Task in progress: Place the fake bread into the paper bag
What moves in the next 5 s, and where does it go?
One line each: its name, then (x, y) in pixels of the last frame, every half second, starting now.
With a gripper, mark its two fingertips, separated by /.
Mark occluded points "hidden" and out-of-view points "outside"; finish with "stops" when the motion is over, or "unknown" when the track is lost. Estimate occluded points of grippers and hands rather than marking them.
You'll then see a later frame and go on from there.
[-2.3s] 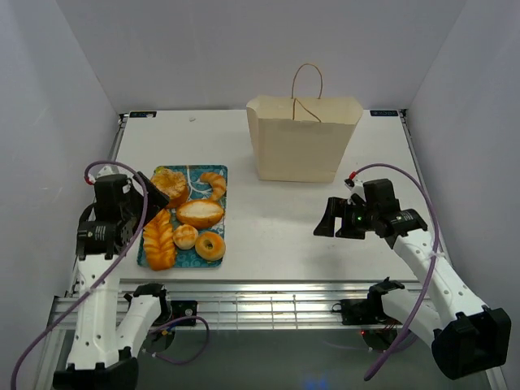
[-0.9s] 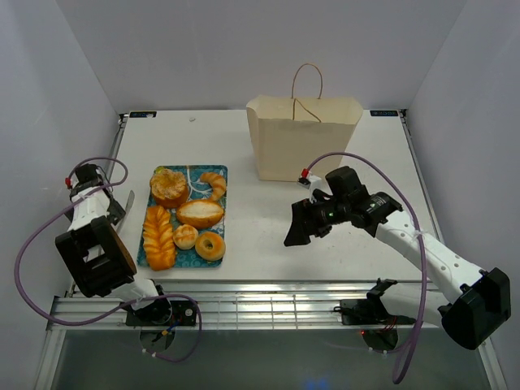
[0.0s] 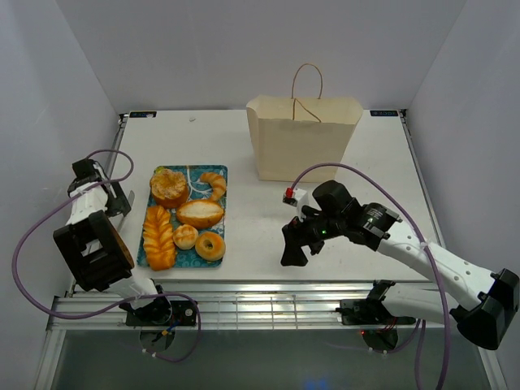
metal tongs: (119, 221) (119, 221) (118, 220) (117, 213) (117, 209) (115, 206) (112, 196) (114, 178) (131, 165) (135, 172) (125, 179)
robot's left gripper: (97, 226)/(122, 215) (96, 234)/(122, 226) (97, 234)/(122, 227) (104, 226)/(126, 218) (107, 219)/(125, 211) (107, 212)/(116, 208) (112, 213)/(113, 213) (111, 189)/(113, 189) (134, 168)/(135, 168) (136, 176)/(137, 176) (124, 194)/(125, 194)
robot's right gripper: (281, 262)/(293, 246) (281, 271)/(292, 250) (281, 273)/(291, 251) (282, 269)/(294, 247) (284, 261)/(297, 240) (285, 255)/(299, 235) (286, 251)/(300, 231) (285, 242)/(301, 224) (273, 232)/(289, 217) (269, 227)/(285, 214) (273, 227)/(288, 214)

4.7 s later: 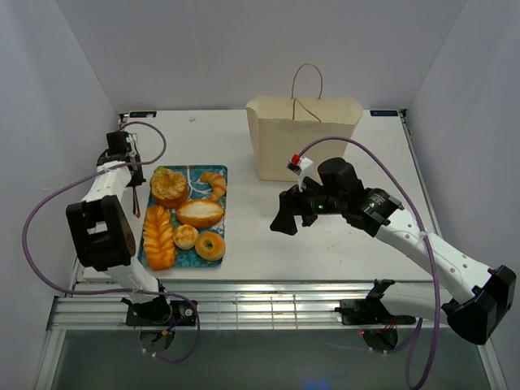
metal tongs: (134, 175) (116, 182) (116, 181) (121, 183) (123, 183) (124, 183) (124, 183) (122, 183) (107, 164) (124, 156) (155, 157)
robot's left gripper: (133, 184)/(134, 184) (117, 193)/(118, 193) (114, 186)/(124, 185) (115, 185)/(129, 184) (122, 186)/(132, 185) (123, 186)/(133, 185) (118, 187)/(134, 186) (125, 189)/(127, 188) (110, 173)/(113, 172) (138, 157)/(140, 156) (161, 159)/(163, 158)
robot's right gripper: (270, 226)/(286, 213) (275, 228)/(290, 216) (277, 227)/(292, 214) (277, 227)/(292, 214) (280, 229)/(294, 215) (280, 229)/(294, 214) (280, 228)/(294, 214) (280, 228)/(294, 214) (280, 226)/(294, 212) (288, 176)/(310, 170) (322, 104)/(349, 103)

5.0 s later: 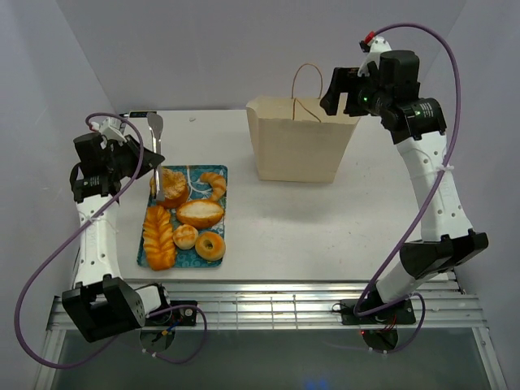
metal tongs: (157, 157) (165, 150) (167, 149) (169, 150) (166, 151) (159, 153) (158, 156) (161, 158) (163, 160) (163, 160) (157, 171)
paper bag: (302, 138) (302, 138) (302, 138) (302, 138) (302, 138) (299, 139) (293, 158) (287, 173) stops
robot's left gripper: (161, 158)/(163, 157) (170, 152)/(172, 151) (173, 152)/(174, 152) (174, 153)/(175, 152) (171, 154)/(173, 154) (164, 156)/(166, 155) (161, 158)/(163, 157) (166, 161)/(168, 160) (169, 161)/(171, 160) (167, 163)/(169, 162) (161, 173)/(163, 172)
robot's right gripper: (322, 102)/(349, 101) (307, 126)/(330, 115) (306, 121)/(330, 109) (316, 107)/(344, 93) (300, 124)/(319, 106) (295, 126)/(304, 117) (297, 120)/(297, 120) (272, 152)/(274, 152) (258, 153)/(286, 146) (280, 130)/(312, 123) (306, 158)/(337, 154)

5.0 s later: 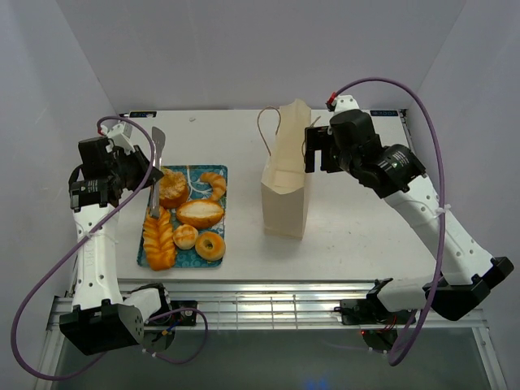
metal tongs: (156, 172) (156, 192) (166, 197) (186, 202) (189, 202) (190, 197) (193, 191) (196, 190) (198, 191) stops
robot's left gripper: (160, 174)/(162, 173) (159, 194)/(162, 192) (167, 198)/(173, 195) (193, 206)/(201, 204) (190, 205)/(198, 203) (190, 194)/(198, 193) (192, 197)/(202, 195) (194, 192)/(206, 191) (197, 194)/(209, 193) (195, 197)/(207, 196) (195, 197)/(207, 196)

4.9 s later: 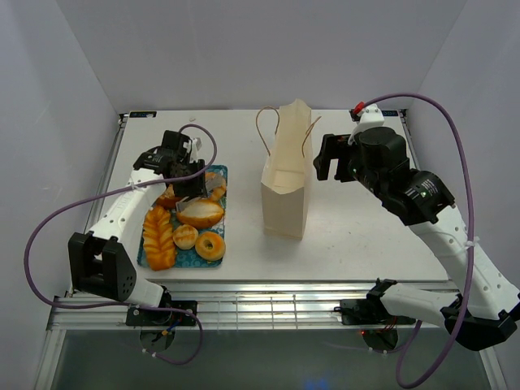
metal tongs: (200, 193) (201, 196) (202, 200) (208, 205) (209, 202) (208, 170) (208, 125) (227, 128) (259, 161) (265, 180) (253, 174)
croissant: (214, 184) (214, 184) (214, 184) (214, 184) (215, 177) (219, 132) (227, 68) (259, 68) (298, 113) (297, 140) (288, 141)
robot's left gripper: (195, 196)/(207, 196) (197, 199)/(209, 198) (197, 205)/(208, 204) (203, 210)/(213, 211) (206, 211)/(210, 211) (212, 163)/(217, 163) (208, 127)/(212, 127) (230, 133)/(234, 134) (263, 167)/(266, 168) (265, 184)/(269, 185) (253, 176)/(263, 177)
robot's right gripper: (315, 161)/(346, 157) (316, 161)/(346, 158) (316, 161)/(346, 158) (316, 162)/(346, 159) (316, 161)/(346, 158) (317, 161)/(347, 158) (307, 164)/(336, 163) (292, 169)/(321, 169) (304, 169)/(306, 169) stops

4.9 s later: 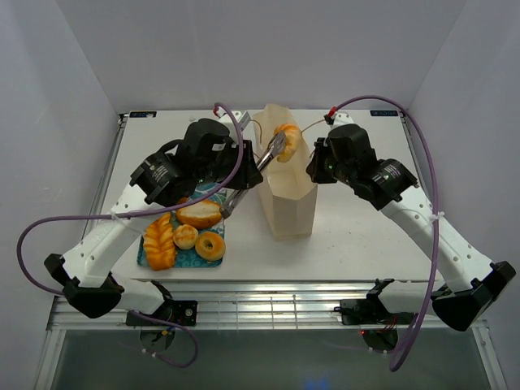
metal tongs: (253, 174) (253, 173) (230, 145) (194, 164) (186, 194) (182, 188) (179, 176) (178, 173) (179, 178) (180, 181) (175, 173)
paper bag: (285, 173) (285, 174) (288, 174) (300, 171) (296, 178) (295, 180) stops
robot's left gripper: (253, 177)/(263, 178) (253, 174)/(262, 176) (219, 128)/(230, 130) (194, 164)/(207, 164) (189, 209)/(200, 208) (180, 204)/(196, 201) (170, 193)/(185, 192) (168, 189)/(182, 190) (169, 197)/(183, 198) (169, 195)/(183, 196) (167, 187)/(181, 187)
robot's right gripper: (307, 169)/(307, 169) (307, 169)/(307, 169) (309, 169)/(309, 169) (322, 168)/(322, 168) (319, 174)/(320, 174) stops

